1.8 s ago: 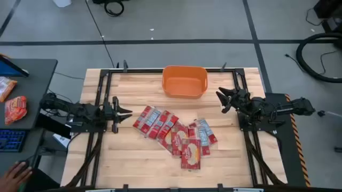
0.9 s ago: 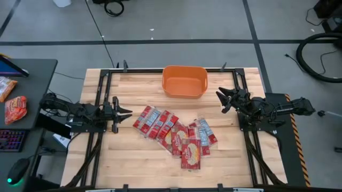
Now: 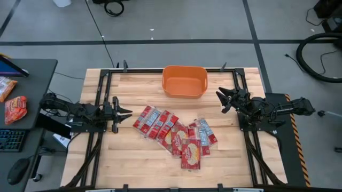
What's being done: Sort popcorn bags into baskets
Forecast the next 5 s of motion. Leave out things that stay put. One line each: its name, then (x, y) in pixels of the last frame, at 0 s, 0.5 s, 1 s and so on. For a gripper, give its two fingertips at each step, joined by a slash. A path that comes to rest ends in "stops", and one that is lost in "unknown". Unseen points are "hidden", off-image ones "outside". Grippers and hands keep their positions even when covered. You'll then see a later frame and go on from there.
red and blue popcorn bag: (147, 119) (147, 119) (147, 119) (147, 119) (147, 119) (147, 119) (147, 119) (153, 118) (162, 117) (175, 99) (186, 82)
robot's left gripper: (133, 112)/(133, 115) (132, 111)/(132, 114) (140, 121)/(140, 124) (146, 123)/(146, 130) (144, 123)/(146, 132) (141, 126)/(141, 134) (142, 124)/(140, 131) (141, 126)/(141, 126) (154, 118)/(154, 119) (176, 95)/(176, 95) (183, 79)/(183, 79)
robot's right gripper: (216, 92)/(218, 88) (216, 92)/(218, 88) (216, 92)/(218, 88) (216, 91)/(218, 88) (215, 96)/(217, 91) (210, 98)/(212, 92) (206, 101)/(208, 96) stops

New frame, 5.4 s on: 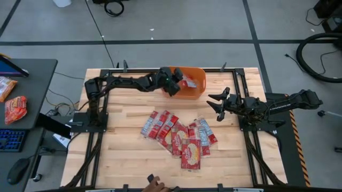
red and blue popcorn bag: (183, 82) (184, 88) (181, 88) stops
red and blue popcorn bag: (154, 125) (154, 125) (154, 125) (154, 125) (154, 125) (154, 125) (151, 124) (144, 123) (157, 122) (169, 111) (178, 95)
robot's left gripper: (183, 78)/(182, 79) (181, 73)/(180, 78) (172, 101)/(173, 105) (162, 114)/(165, 120) (159, 130)/(161, 139) (153, 132)/(156, 140) (150, 134)/(152, 139) (144, 134)/(144, 135) (157, 121)/(157, 121) (170, 102)/(170, 102) (178, 85)/(178, 85)

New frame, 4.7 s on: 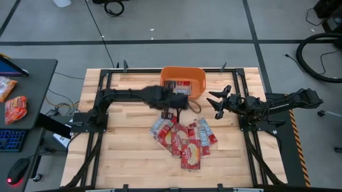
red and blue popcorn bag: (172, 106) (182, 88) (179, 83) (179, 85) (179, 86) stops
red and blue popcorn bag: (164, 125) (164, 125) (164, 125) (164, 125) (164, 125) (164, 125) (164, 125) (164, 124) (162, 120) (163, 118) (170, 111)
robot's left gripper: (173, 96)/(173, 97) (180, 78)/(180, 78) (179, 79)/(180, 80) (171, 73)/(172, 75) (172, 72)/(174, 78) (179, 100)/(180, 106) (169, 124)/(172, 132) (164, 130)/(167, 138) (157, 128)/(158, 132) (158, 126)/(158, 126) (162, 115)/(162, 115)

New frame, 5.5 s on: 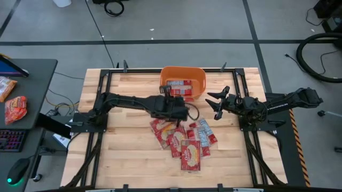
red and blue popcorn bag: (178, 103) (179, 90) (178, 87) stops
red popcorn bag: (169, 134) (169, 134) (169, 134) (169, 134) (169, 134) (169, 134) (170, 134) (172, 134) (174, 117) (176, 94) (178, 77)
robot's left gripper: (172, 98)/(172, 98) (177, 80)/(177, 80) (174, 82)/(174, 86) (175, 121)/(174, 127) (156, 129)/(155, 134) (157, 130)/(157, 133) (159, 134)/(161, 137) (164, 136)/(164, 138) (163, 130)/(163, 130) (171, 101)/(171, 101) (168, 79)/(168, 79)

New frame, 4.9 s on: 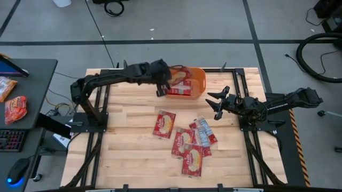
red popcorn bag: (178, 76) (178, 82) (178, 87) (178, 90) (178, 90) (178, 90) (178, 90) (178, 90) (178, 84) stops
robot's left gripper: (167, 80)/(167, 80) (169, 85)/(169, 87) (176, 96)/(175, 102) (167, 119)/(167, 125) (171, 107)/(171, 113) (177, 85)/(178, 90) (176, 86)/(176, 91) (177, 88)/(177, 88) (176, 77)/(176, 77) (175, 70)/(177, 75) (178, 109)/(177, 115)

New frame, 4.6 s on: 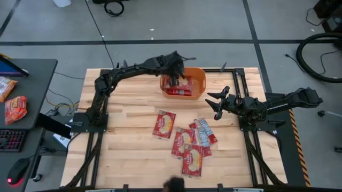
red popcorn bag: (164, 125) (164, 125) (164, 125) (166, 127) (168, 129) (170, 131) (170, 131) (169, 130) (169, 129) stops
red popcorn bag: (192, 161) (192, 161) (192, 161) (192, 161) (193, 161) (196, 164) (198, 166) (197, 167) (196, 167) stops
robot's left gripper: (179, 70)/(179, 76) (176, 117)/(174, 123) (168, 135)/(167, 141) (170, 138)/(170, 144) (174, 142)/(174, 147) (181, 143)/(179, 149) (182, 140)/(181, 146) (181, 138)/(180, 144) (180, 137)/(179, 143) (180, 137)/(179, 143) (177, 135)/(176, 141)
robot's right gripper: (205, 99)/(207, 93) (205, 99)/(207, 93) (205, 99)/(207, 93) (196, 117)/(196, 110) (191, 126)/(191, 120) (192, 132)/(193, 127) (192, 134)/(192, 128) (196, 136)/(196, 131) (196, 136)/(197, 130) (195, 134)/(195, 129) (192, 133)/(192, 132)

